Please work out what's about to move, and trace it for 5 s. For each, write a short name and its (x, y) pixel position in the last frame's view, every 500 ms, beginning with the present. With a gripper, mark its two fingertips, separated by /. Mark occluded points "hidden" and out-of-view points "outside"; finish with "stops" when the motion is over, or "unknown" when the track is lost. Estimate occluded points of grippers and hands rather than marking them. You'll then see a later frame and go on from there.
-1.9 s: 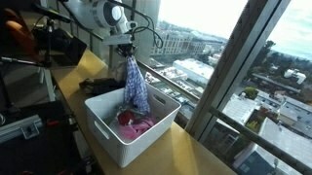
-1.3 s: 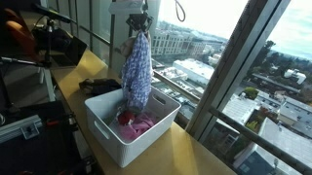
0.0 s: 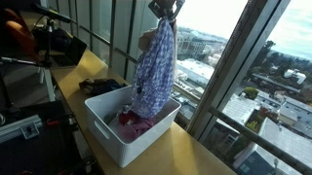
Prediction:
blue checkered cloth: (154, 72) (141, 99) (131, 116) (129, 124) stops
pale pink cloth: (160, 50) (146, 84) (137, 104) (134, 110) stops
dark teal and white garment: (107, 88) (107, 88) (107, 88) (107, 88) (107, 88) (107, 88) (106, 88) (106, 88) (108, 87) (112, 84) (117, 79)
brown plush toy: (94, 85) (94, 85) (94, 85) (94, 85) (94, 85) (94, 85) (94, 85) (94, 85) (96, 87) (99, 88) (101, 88)
gripper: (171, 28)/(169, 28) (152, 68)/(150, 67) (136, 86)/(130, 84) (135, 73)/(121, 69) (121, 68)/(106, 68) (121, 79)/(107, 79) (118, 90)/(104, 89) (115, 98)/(104, 97) (112, 99)/(107, 98) (114, 87)/(114, 87) (116, 73)/(116, 73)

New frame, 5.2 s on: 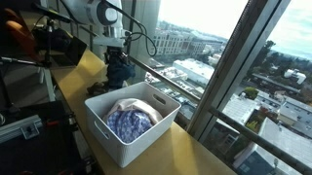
pale pink cloth: (134, 110) (134, 110) (134, 110) (134, 110) (133, 112) (132, 113) (130, 113) (128, 113) stops
dark teal and white garment: (119, 76) (128, 79) (136, 83) (143, 86) (141, 97) (140, 107) (141, 108) (144, 107) (149, 107) (152, 107) (152, 107)
gripper: (117, 70)/(117, 70) (131, 50)/(131, 50) (149, 42)/(149, 42) (139, 76)/(139, 76) (135, 100)/(130, 98) (144, 70)/(130, 67) (124, 64)/(109, 62) (116, 82)/(103, 79) (115, 91)/(102, 88) (115, 94)/(103, 90) (115, 97)/(107, 94)

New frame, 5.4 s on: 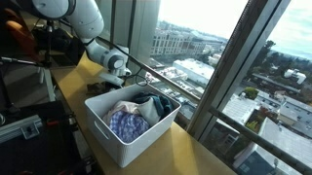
off-white towel: (114, 92) (116, 84) (128, 68) (147, 62) (146, 91) (137, 109) (135, 112) stops
gripper: (113, 97)/(111, 96) (113, 81)/(113, 81) (120, 56)/(120, 56) (144, 42)/(144, 42) (141, 80)/(141, 80) (138, 93)/(131, 90) (131, 66)/(117, 64) (119, 79)/(105, 78) (120, 86)/(107, 87) (124, 84)/(112, 88) (133, 84)/(122, 89)

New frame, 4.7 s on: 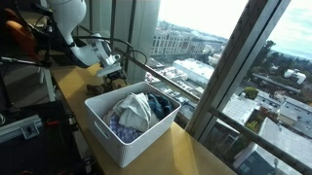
off-white towel: (135, 112) (135, 112) (135, 112) (135, 112) (135, 112) (135, 112) (135, 112) (134, 112) (132, 114) (129, 115) (126, 116)
small white cloth: hidden hidden hidden hidden hidden (133, 85) (140, 66) (151, 90) (149, 96) (146, 100) (143, 105)
gripper: (126, 84)/(115, 89) (136, 85)/(125, 91) (141, 94)/(130, 98) (141, 98)/(130, 101) (137, 100)/(133, 101) (135, 87)/(134, 88) (140, 66)/(139, 67) (152, 89)/(151, 89) (136, 119)/(132, 118) (147, 99)/(135, 96) (129, 71)/(115, 70)

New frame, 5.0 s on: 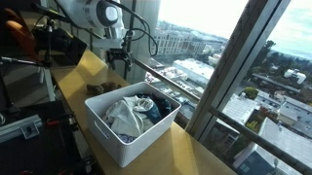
dark teal and white garment: (154, 109) (154, 109) (154, 109) (154, 109) (154, 109) (155, 110) (157, 111) (159, 114) stops
off-white towel: (126, 116) (126, 116) (126, 116) (126, 116) (126, 116) (127, 117) (128, 118) (128, 122) (128, 125) (128, 124) (128, 122)
small white cloth: (143, 105) (143, 105) (143, 105) (143, 105) (143, 105) (144, 105) (147, 107) (147, 110) (147, 115) (149, 115) (150, 114)
brown plush toy: (103, 88) (103, 88) (103, 89) (104, 89) (114, 88) (134, 83) (147, 84) (148, 95) (140, 107) (141, 104) (141, 103)
gripper: (129, 71)/(115, 70) (112, 78)/(99, 77) (110, 91)/(98, 88) (108, 96)/(99, 93) (112, 94)/(110, 93) (134, 84)/(134, 84) (155, 78)/(155, 78) (144, 99)/(144, 99) (136, 121)/(131, 117) (152, 105)/(140, 98) (157, 93)/(143, 85)

